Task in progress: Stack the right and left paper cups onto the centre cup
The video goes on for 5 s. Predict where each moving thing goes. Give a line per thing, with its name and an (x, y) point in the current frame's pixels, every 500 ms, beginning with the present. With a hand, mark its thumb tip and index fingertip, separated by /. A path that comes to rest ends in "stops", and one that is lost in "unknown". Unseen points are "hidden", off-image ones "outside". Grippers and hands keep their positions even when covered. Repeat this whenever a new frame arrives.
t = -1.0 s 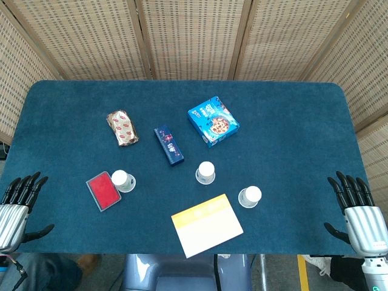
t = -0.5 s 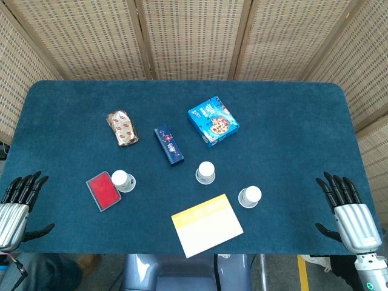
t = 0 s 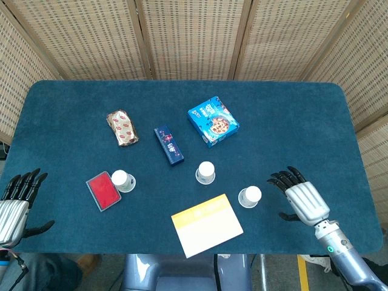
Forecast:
white paper cup: (250, 196) (250, 196) (249, 197) (239, 186) (221, 171) (210, 167) (207, 168) (206, 172) stops
left robot hand: (54, 221)/(47, 173) (54, 220)/(47, 172) (54, 219)/(47, 172) (54, 217)/(47, 170) (54, 214)/(45, 167) (54, 212)/(45, 165) (53, 213)/(45, 165) (53, 213)/(45, 165) (59, 215)/(53, 169) (73, 210)/(75, 167) (99, 197)/(111, 163)
right robot hand: (279, 214)/(267, 181) (262, 212)/(248, 182) (254, 207)/(245, 185) (243, 195)/(235, 177) (225, 181)/(217, 162) (213, 175)/(205, 157) (211, 174)/(204, 156) (216, 180)/(198, 139) (250, 176)/(233, 136) (301, 205)/(295, 163) (308, 217)/(304, 176)

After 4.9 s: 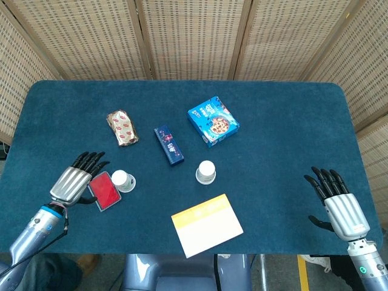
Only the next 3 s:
white paper cup: (123, 181) (123, 181) (123, 181) (125, 178) (142, 159) (186, 161) (204, 166)
left robot hand: (96, 199)/(109, 162) (110, 189)/(121, 165) (118, 188)/(129, 168) (120, 185)/(128, 167) (135, 167)/(142, 148) (180, 168)/(192, 149) (199, 172)/(211, 155)
right robot hand: (309, 217)/(304, 176) (308, 217)/(304, 176) (308, 216)/(304, 176) (309, 215)/(305, 175) (310, 213)/(307, 172) (315, 210)/(315, 169) (323, 209)/(325, 167)

